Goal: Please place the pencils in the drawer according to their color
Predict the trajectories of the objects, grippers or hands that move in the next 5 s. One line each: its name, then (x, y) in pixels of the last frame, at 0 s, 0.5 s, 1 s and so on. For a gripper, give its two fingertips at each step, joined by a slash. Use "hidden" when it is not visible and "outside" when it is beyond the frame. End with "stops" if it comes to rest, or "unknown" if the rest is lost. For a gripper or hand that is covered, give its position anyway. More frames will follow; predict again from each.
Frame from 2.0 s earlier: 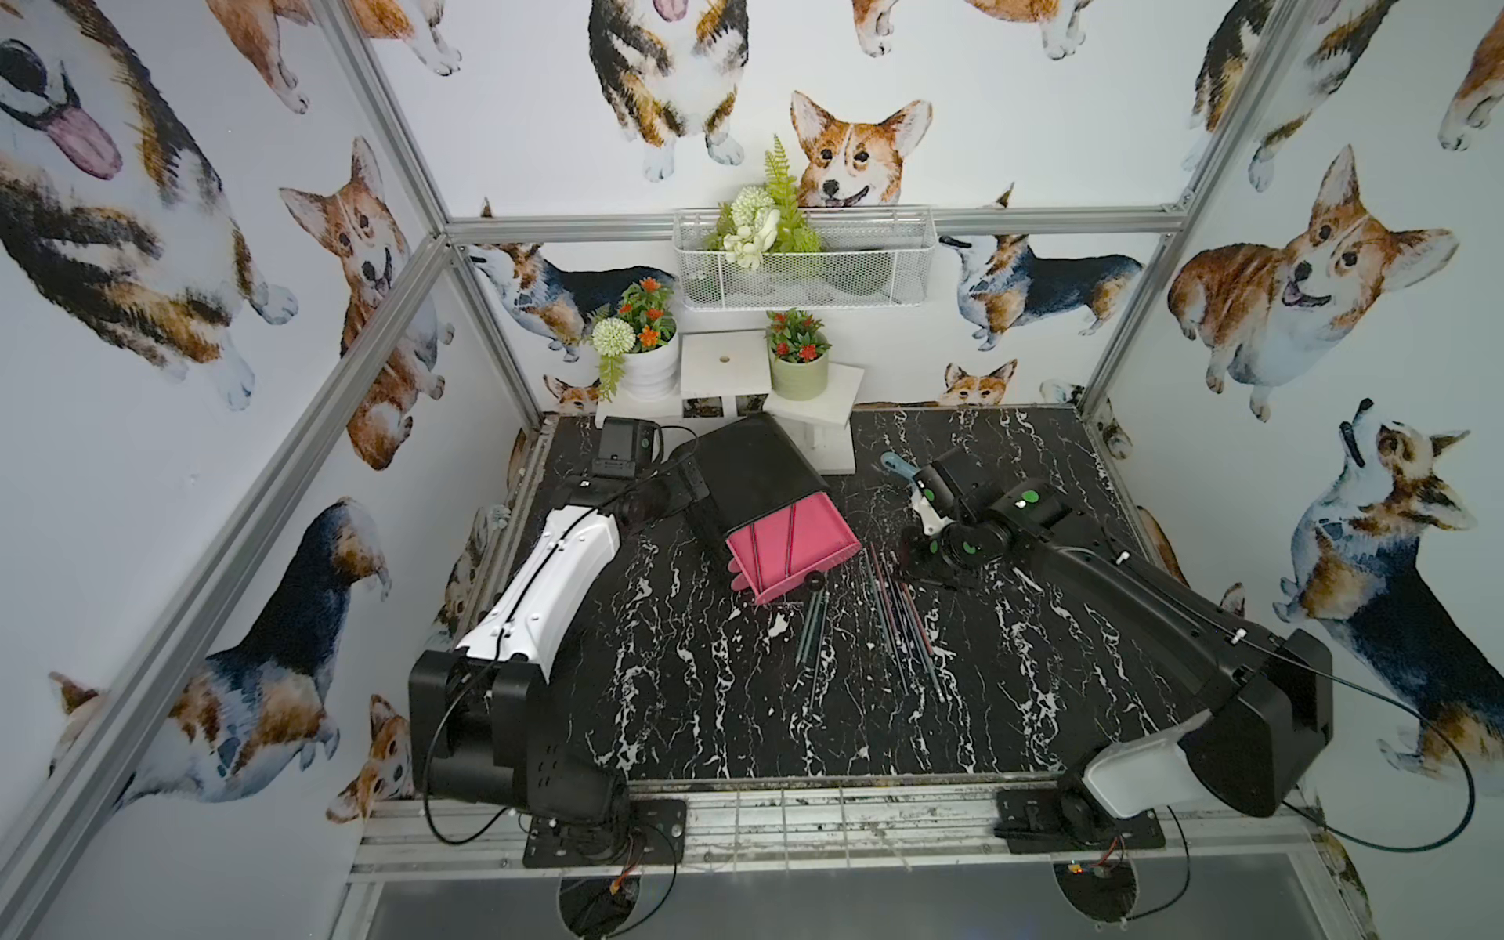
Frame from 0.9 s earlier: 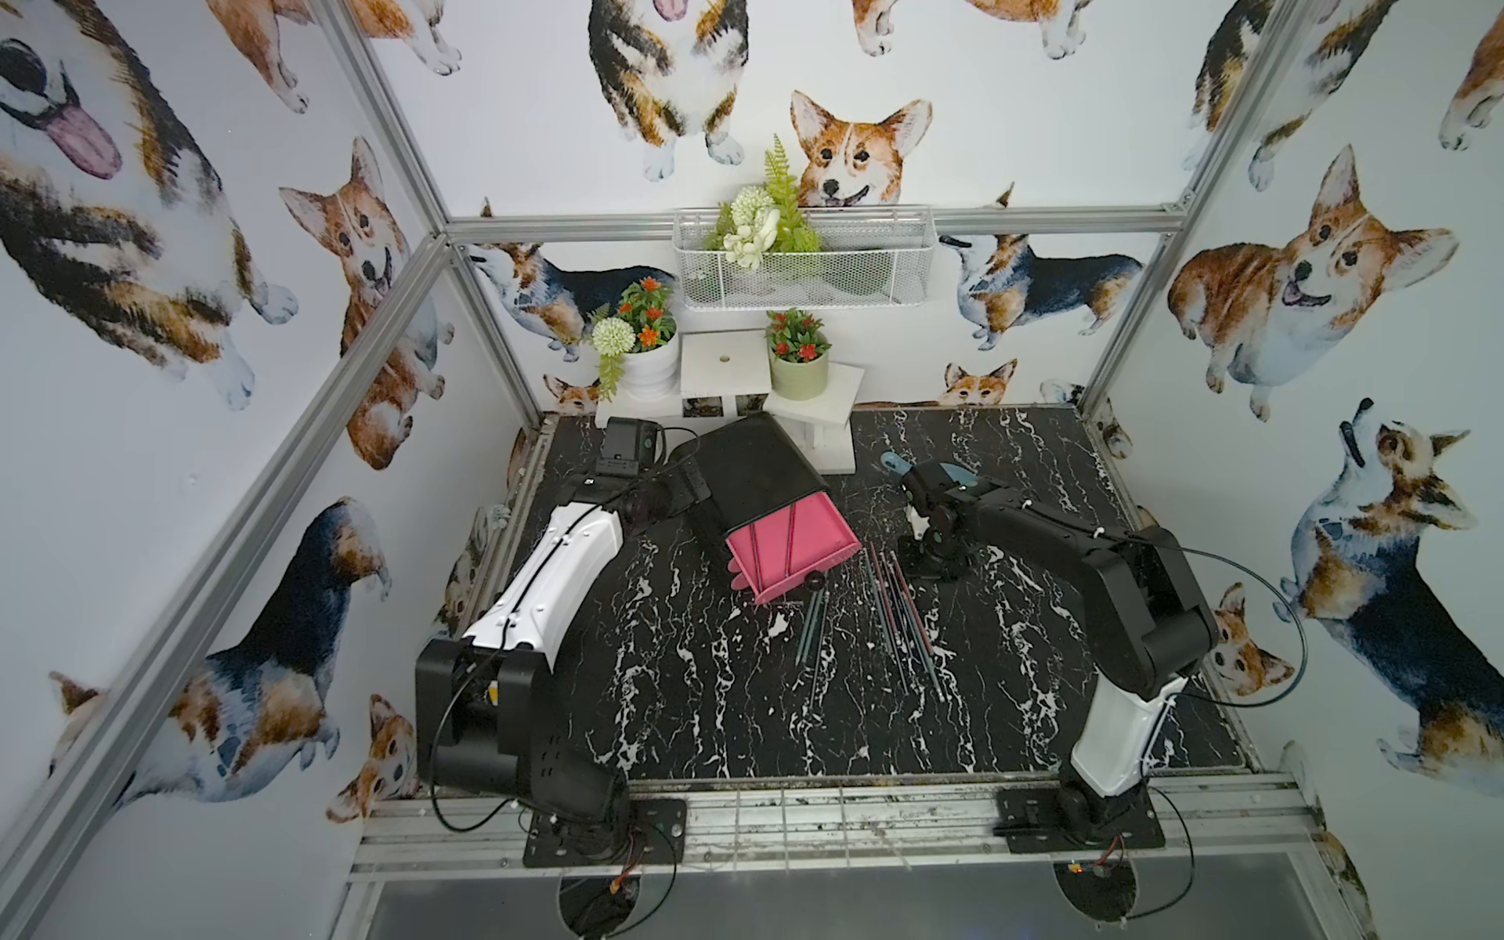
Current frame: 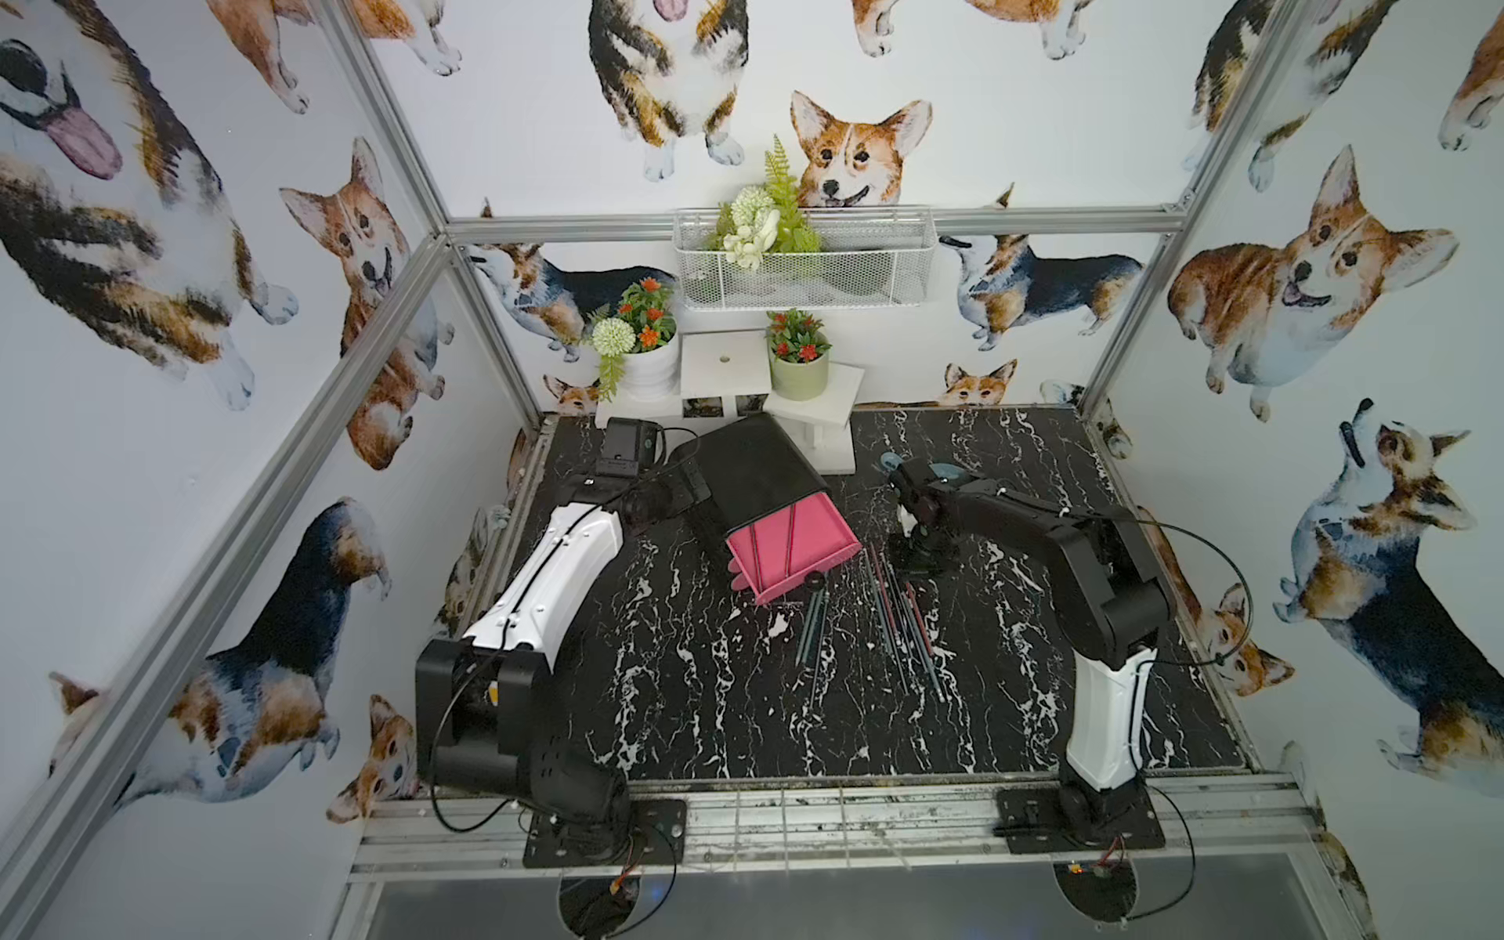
red pencil: (912, 611) (924, 606) (931, 599) (938, 592) (911, 550) (842, 552) (804, 559) (797, 559) (790, 552) (783, 549) (779, 548)
right gripper: (893, 571)/(907, 571) (919, 597)/(926, 597) (926, 597)/(933, 597) (933, 597)/(940, 597) (909, 561)/(914, 566) (841, 560)/(846, 567) (802, 571)/(807, 578) (794, 569)/(799, 576) (788, 556)/(792, 563) (782, 542)/(786, 549) (779, 530)/(787, 540)

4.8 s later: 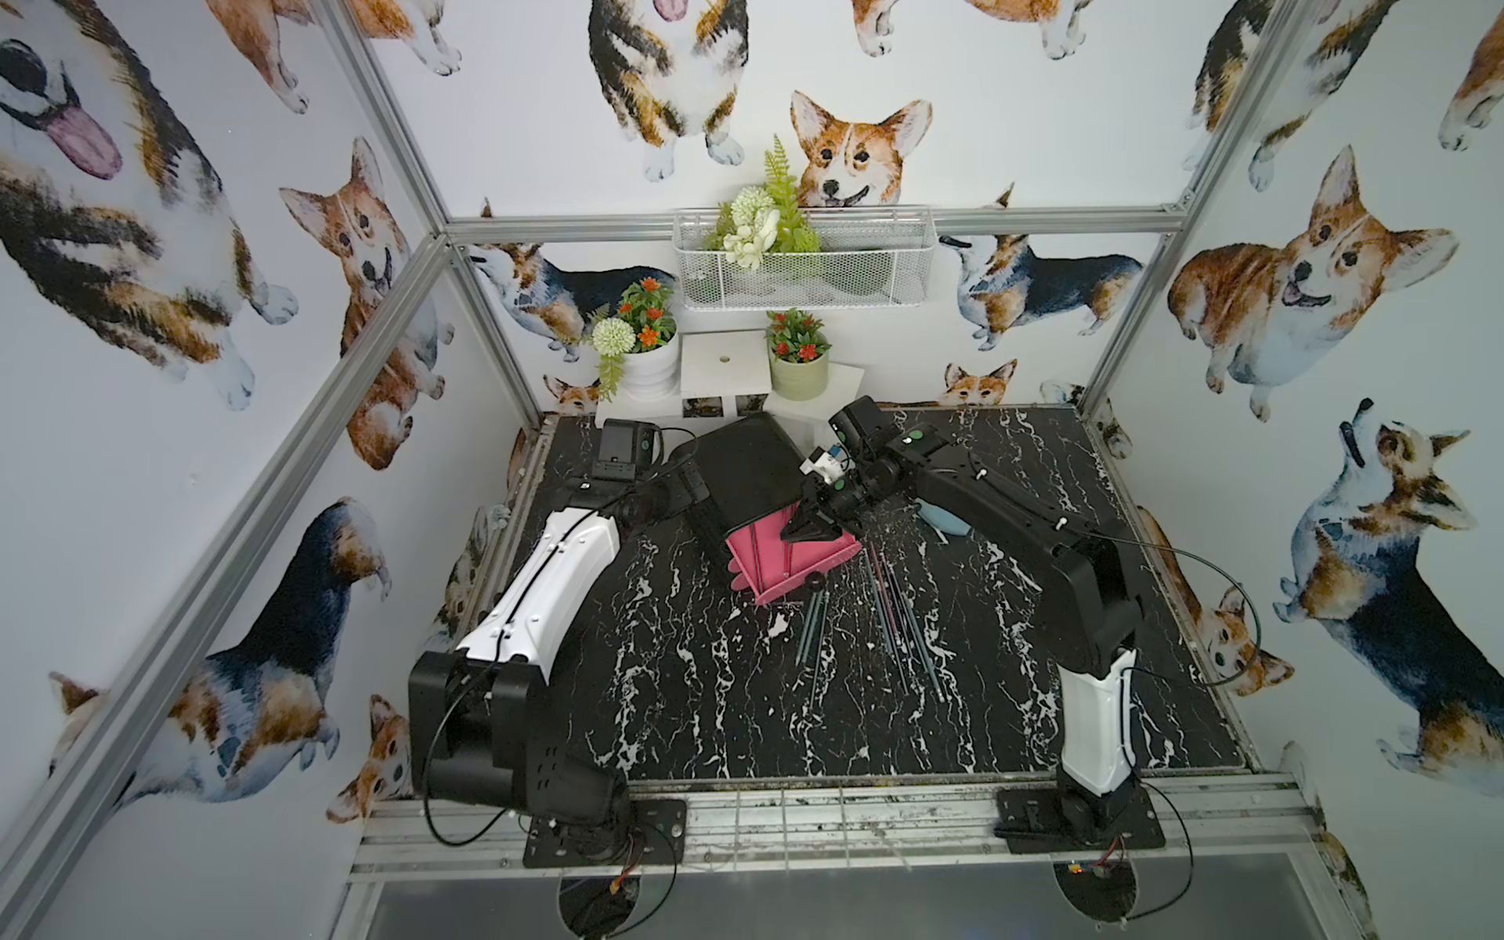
red pencil: (884, 602) (884, 602) (884, 602) (884, 602) (884, 602) (884, 602) (887, 600) (890, 586) (889, 564) (886, 526) (820, 555)
right gripper: (780, 533)/(785, 540) (778, 525)/(789, 538) (830, 531)/(842, 543) (890, 568)/(906, 576) (889, 585)/(909, 588) (882, 591)/(903, 594) (885, 594)/(899, 595) (888, 587)/(895, 588) (886, 576)/(893, 578) (884, 548)/(891, 552) (818, 569)/(823, 576)

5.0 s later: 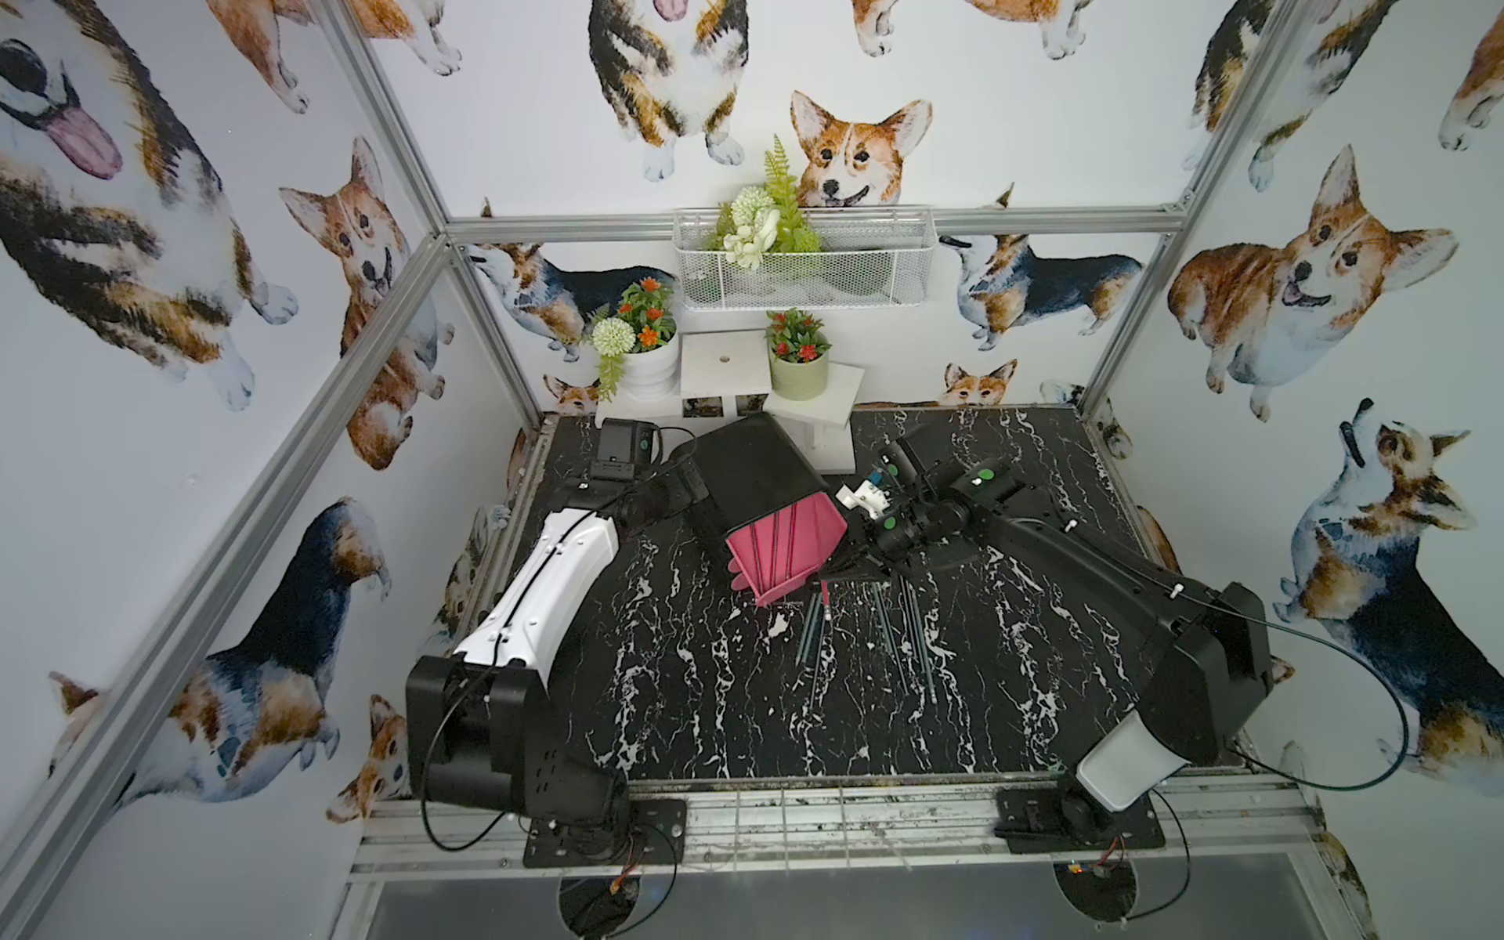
red pencil: (820, 555) (800, 557) (784, 553) (776, 551) (775, 550) (781, 548) (783, 548) hidden hidden hidden hidden
right gripper: (818, 569)/(823, 576) (798, 569)/(803, 576) (786, 560)/(790, 567) (779, 552)/(783, 559) (776, 544)/(783, 553) (786, 528)/(797, 541) (789, 567)/(804, 577) (772, 609)/(788, 618) (756, 620)/(773, 630) (754, 617)/(771, 626) (760, 606)/(776, 616)

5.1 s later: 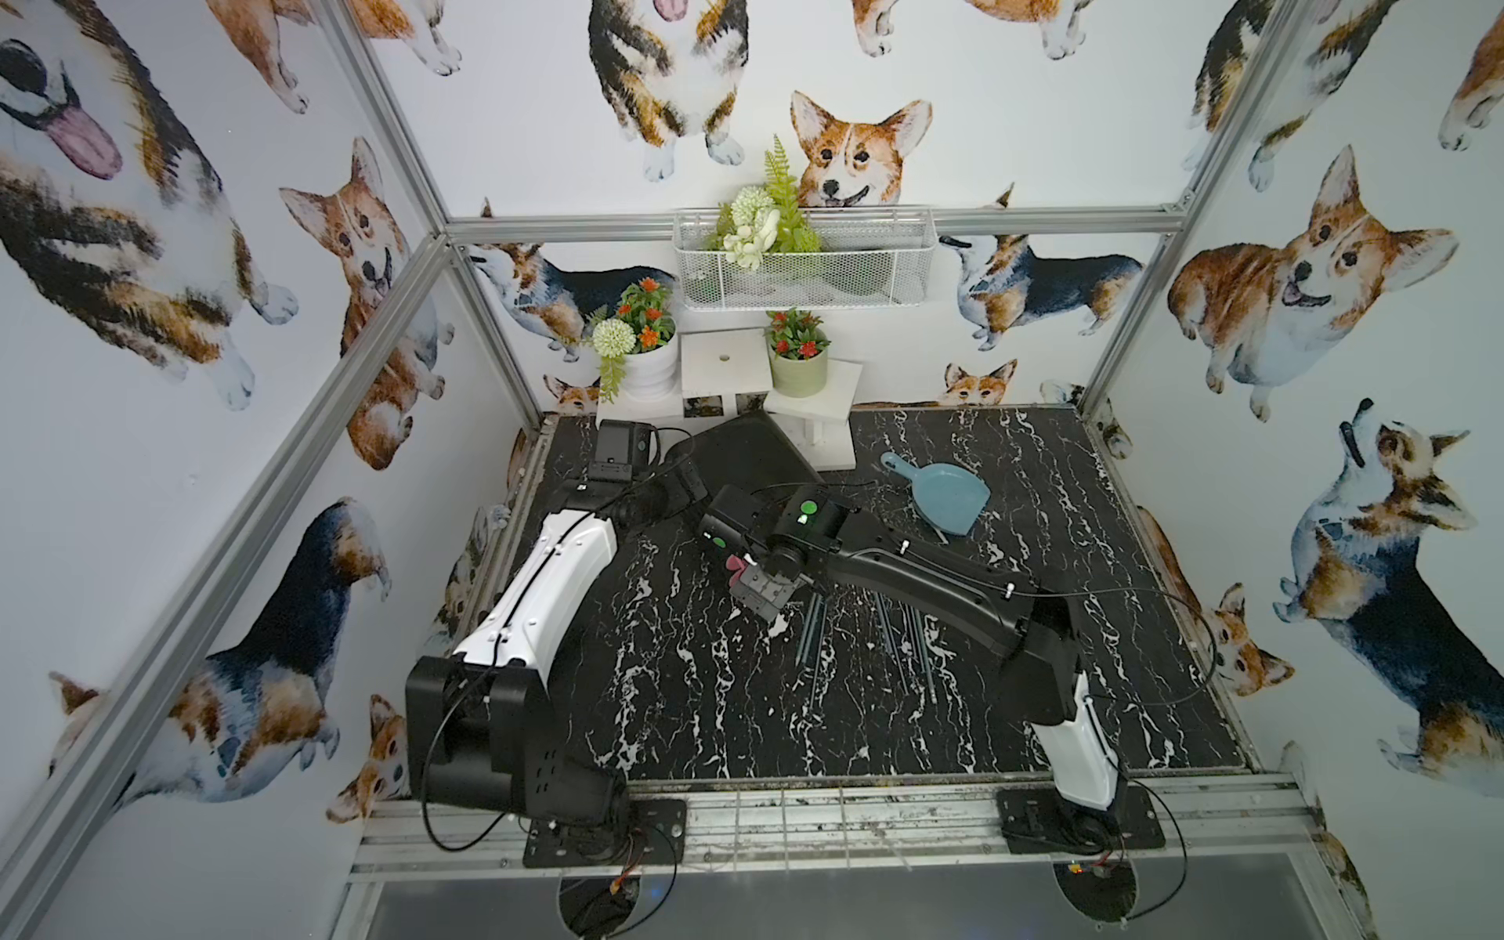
red pencil: hidden hidden (775, 548) (775, 548) (775, 548) (767, 530) (756, 509) hidden hidden hidden hidden
red pencil: hidden hidden (783, 548) (783, 548) (783, 548) (774, 530) (763, 509) hidden hidden hidden hidden
pink drawer with black knob: (792, 545) (792, 545) (792, 545) (792, 545) (792, 545) (781, 530) (769, 509) (760, 498) stops
right gripper: (761, 604)/(778, 613) (802, 600)/(819, 609) (837, 603)/(853, 613) (826, 603)/(840, 610) (809, 590)/(821, 589) (795, 564)/(807, 559) (783, 544)/(794, 540) (773, 533)/(784, 528) (782, 537)/(795, 533) (787, 565)/(805, 559) (781, 565)/(799, 557)

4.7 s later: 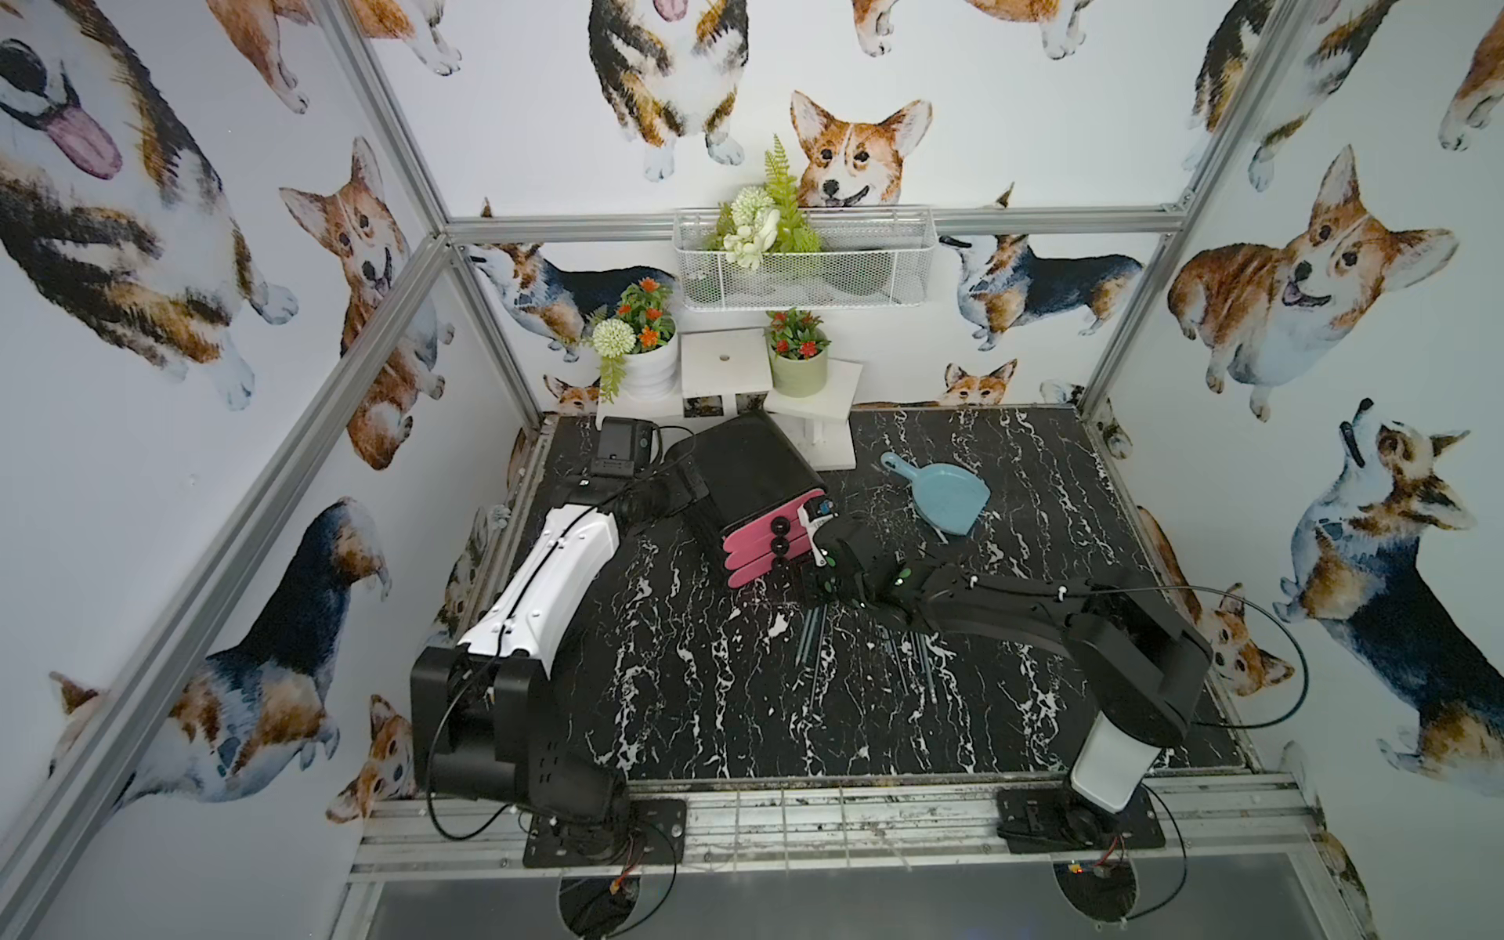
pink drawer with black knob: (761, 517) (761, 517) (761, 517) (763, 521) (767, 531) (773, 543) (778, 553) stops
right gripper: (785, 571)/(804, 564) (778, 561)/(796, 552) (773, 552)/(790, 544) (775, 551)/(789, 544) (779, 560)/(793, 553) (785, 574)/(799, 567) (791, 587)/(805, 580) (794, 594)/(809, 586) (805, 603)/(824, 595) (859, 621)/(877, 619) (914, 639)/(930, 644)

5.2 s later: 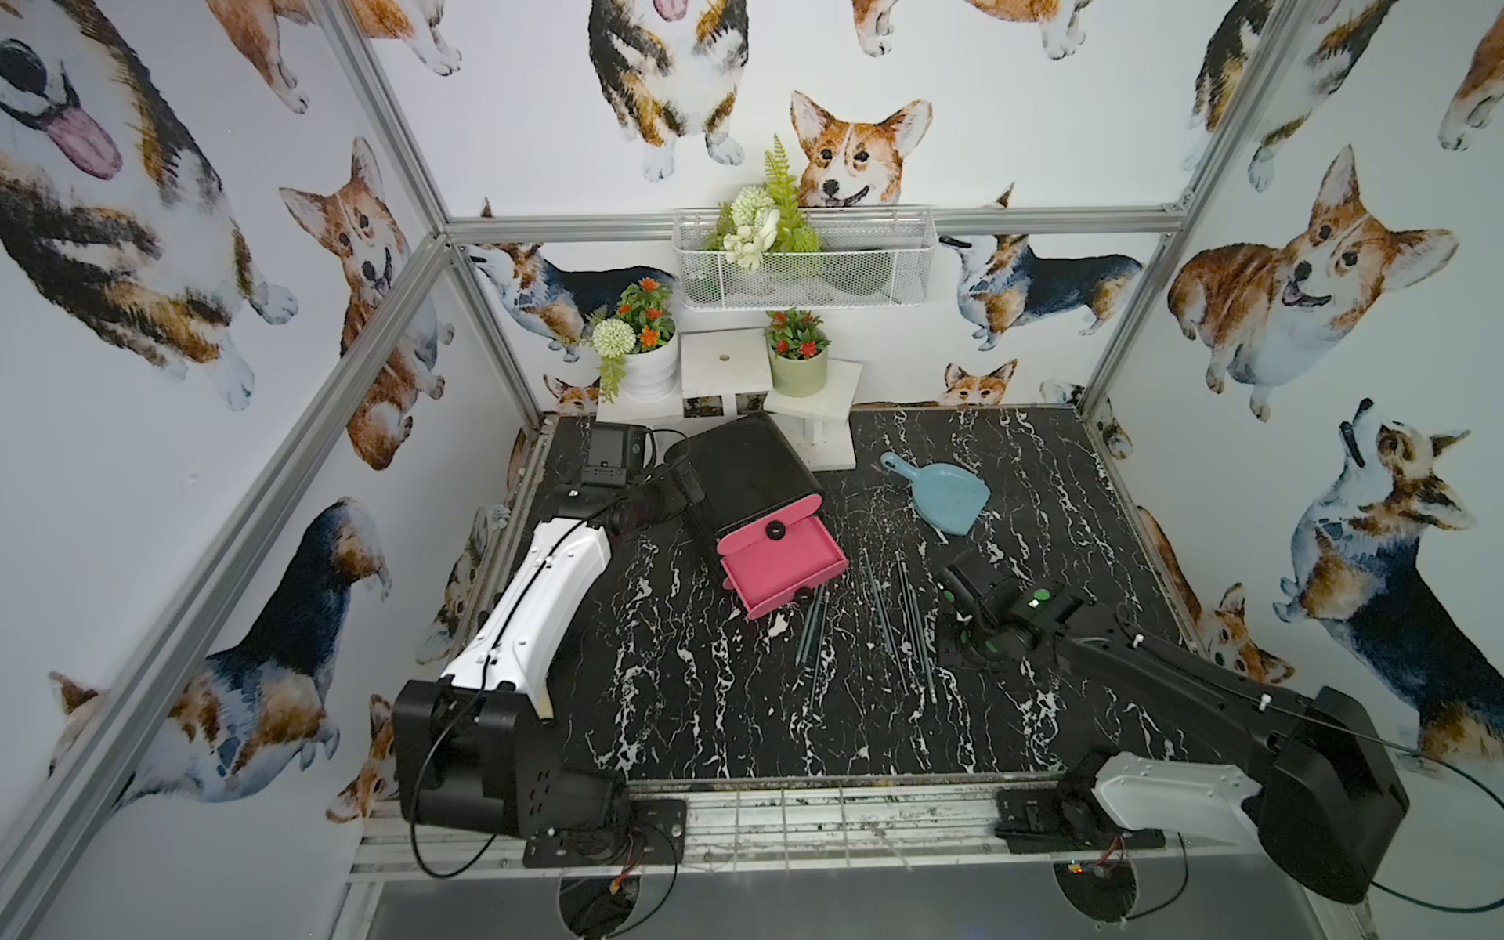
blue pencil: (921, 644) (921, 644) (921, 644) (919, 642) (893, 629) (868, 616) (847, 602) (827, 588) (808, 574) (783, 565) (757, 555)
right gripper: (935, 646)/(952, 653) (919, 651)/(940, 656) (912, 656)/(933, 658) (917, 651)/(926, 651) (891, 636)/(899, 638) (865, 621)/(873, 625) (844, 604)/(851, 609) (825, 586)/(830, 592) (805, 568)/(810, 574) (797, 560)/(802, 568) (797, 552)/(804, 562)

